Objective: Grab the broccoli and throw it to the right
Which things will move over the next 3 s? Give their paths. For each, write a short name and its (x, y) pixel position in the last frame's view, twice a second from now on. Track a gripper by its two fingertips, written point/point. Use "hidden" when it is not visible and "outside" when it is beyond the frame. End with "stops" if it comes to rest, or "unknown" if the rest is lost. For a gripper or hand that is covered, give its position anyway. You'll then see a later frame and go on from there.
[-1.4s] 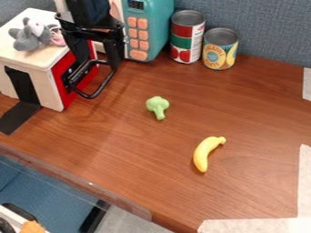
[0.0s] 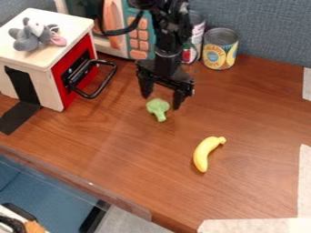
green toy broccoli: (158, 108) (155, 108) (154, 109) (202, 90) (228, 98) stops
black robot gripper: (145, 97)/(176, 108) (136, 107)/(165, 118) (139, 115)/(163, 123) (187, 96)/(212, 103) (212, 104)/(237, 112) (213, 83)/(243, 91) (213, 62)/(248, 71)

